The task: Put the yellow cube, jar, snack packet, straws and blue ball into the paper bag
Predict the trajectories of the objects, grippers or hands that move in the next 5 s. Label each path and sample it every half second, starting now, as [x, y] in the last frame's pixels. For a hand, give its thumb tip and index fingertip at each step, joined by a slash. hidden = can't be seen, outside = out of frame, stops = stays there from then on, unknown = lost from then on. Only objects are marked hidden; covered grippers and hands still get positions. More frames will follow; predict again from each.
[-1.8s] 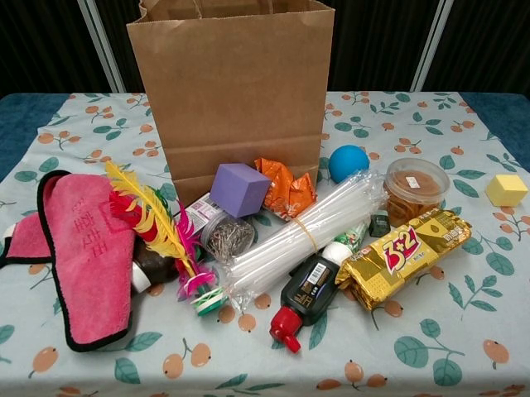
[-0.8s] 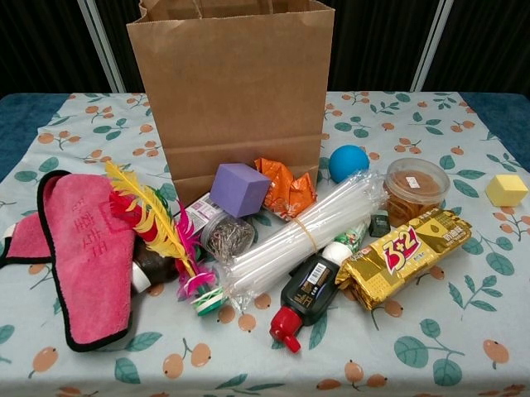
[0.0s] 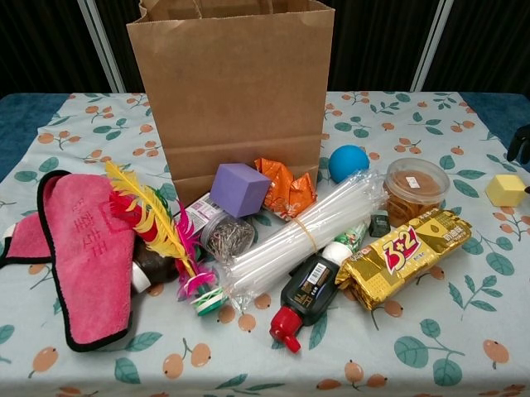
yellow cube: [506, 190] [506, 190] [504, 182] [496, 144] [469, 30] hidden hidden hidden hidden hidden hidden
five-fingered robot hand: [526, 190]/[509, 159] [513, 194]/[503, 168] [509, 187]/[502, 163] [501, 151]/[496, 126] [475, 38]/[472, 7] outside outside outside [469, 160]/[438, 98] [457, 175]/[427, 115] [437, 198]/[407, 143]

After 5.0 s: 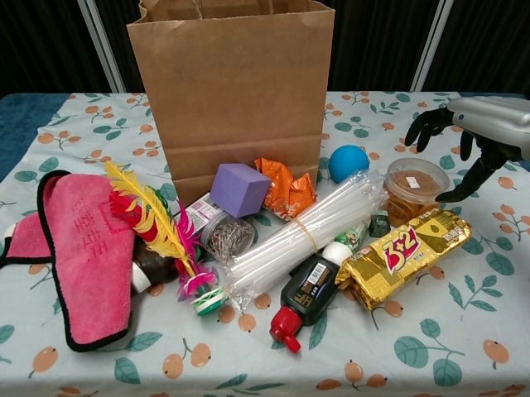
clear jar with brown contents: [415, 193] [414, 192] [412, 191] [413, 190] [404, 120] [389, 3] hidden [246, 4] [252, 7] hidden hidden
five-fingered robot hand: [437, 198]/[407, 143] [433, 201]/[402, 144] [426, 205]/[395, 149] [424, 209]/[394, 156] outside outside outside outside [277, 9]/[236, 2] outside outside

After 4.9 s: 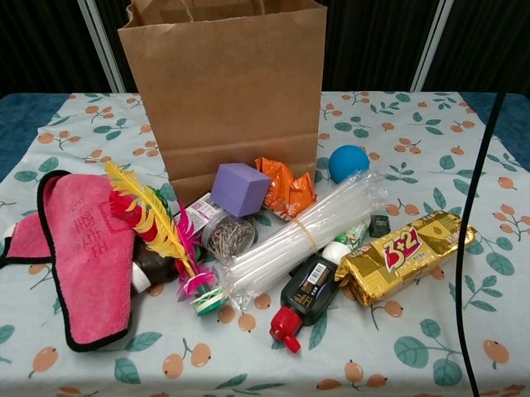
gold snack packet: [405, 257] [405, 257] [405, 257] [405, 257] [405, 257] [407, 260] [436, 177] [464, 73] hidden hidden [296, 10]
five-fingered robot hand: outside outside [489, 196]/[445, 141] [474, 241]/[428, 193] [453, 261]/[409, 215] [442, 274]/[409, 232] [471, 200]/[448, 146] [512, 108]/[484, 35] outside outside outside

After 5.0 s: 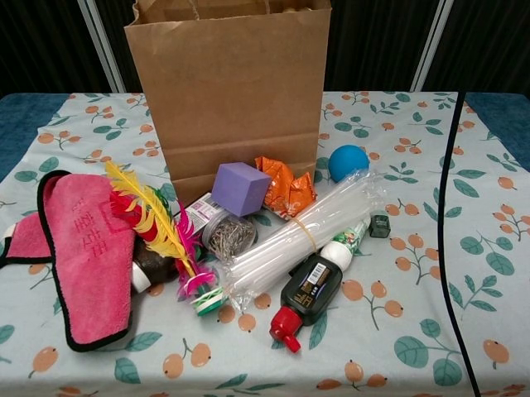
bundle of clear straws: [301, 238] [301, 238] [301, 238] [301, 238] [301, 238] [300, 238] [293, 212] [277, 114] hidden hidden [219, 5]
five-fingered robot hand: outside outside [423, 180]/[354, 125] [377, 245]/[307, 195] [335, 253]/[270, 209] [325, 251]/[272, 214] [315, 222]/[282, 191] [307, 127]/[272, 84] outside outside outside

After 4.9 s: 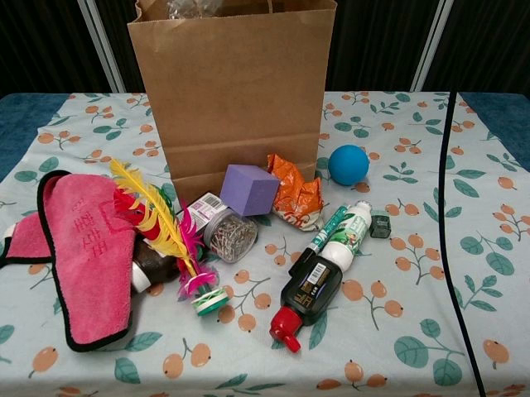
bundle of clear straws: [197, 5] [308, 7] stops
blue ball: [349, 165] [349, 165] [349, 165] [349, 165] [349, 165] [349, 165] [348, 165] [347, 162] [355, 107] [369, 33] hidden
five-fingered robot hand: outside outside outside outside [388, 154]/[373, 110] [363, 170]/[349, 128] [354, 179]/[343, 142] [351, 177]/[342, 144] [360, 125]/[351, 85] [373, 57]/[366, 7] outside

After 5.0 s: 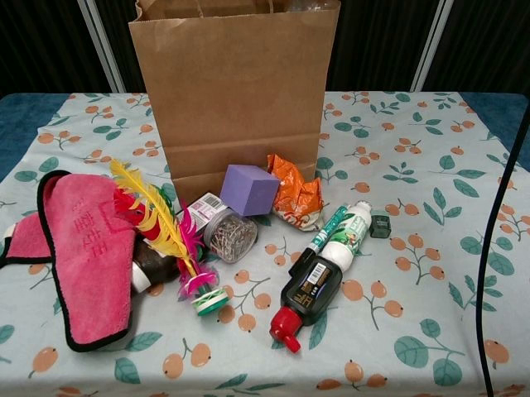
five-fingered robot hand: outside outside [393, 59]/[364, 0] [337, 190]/[278, 122] [315, 207]/[248, 162] [270, 183]/[201, 165] [247, 180]/[178, 175] [242, 199]/[176, 193] [243, 203]/[184, 198] [248, 205]/[198, 197] [251, 207]/[217, 194]

